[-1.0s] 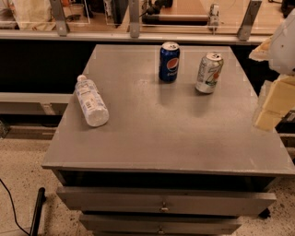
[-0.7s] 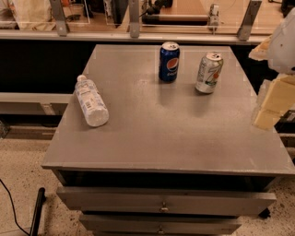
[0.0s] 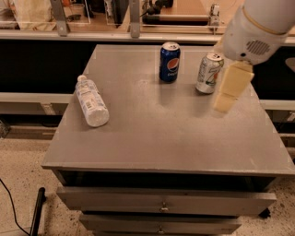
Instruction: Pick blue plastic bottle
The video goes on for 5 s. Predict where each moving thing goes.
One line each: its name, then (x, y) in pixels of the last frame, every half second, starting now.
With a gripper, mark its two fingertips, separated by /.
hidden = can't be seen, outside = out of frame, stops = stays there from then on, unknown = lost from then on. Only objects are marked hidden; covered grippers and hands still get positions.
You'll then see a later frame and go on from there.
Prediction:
robot gripper with yellow fingers: (218, 114)/(215, 48) (187, 104)/(186, 47) (157, 96)/(162, 46) (129, 90)/(140, 45) (120, 88)/(133, 45) (106, 88)/(128, 49) (82, 89)/(119, 56) (59, 88)/(108, 60) (48, 94)/(105, 68) (52, 105)/(108, 76) (64, 105)/(105, 85)

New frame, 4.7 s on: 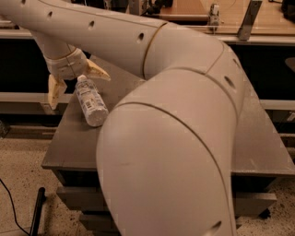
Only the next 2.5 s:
clear plastic bottle with blue label: (92, 101) (91, 102) (92, 100) (91, 94) (85, 82) (78, 71)
robot gripper with yellow fingers: (53, 108)/(110, 79) (69, 104)/(103, 88) (75, 101)/(100, 89) (74, 96)/(96, 84) (66, 83)/(87, 71) (59, 74)/(78, 61)

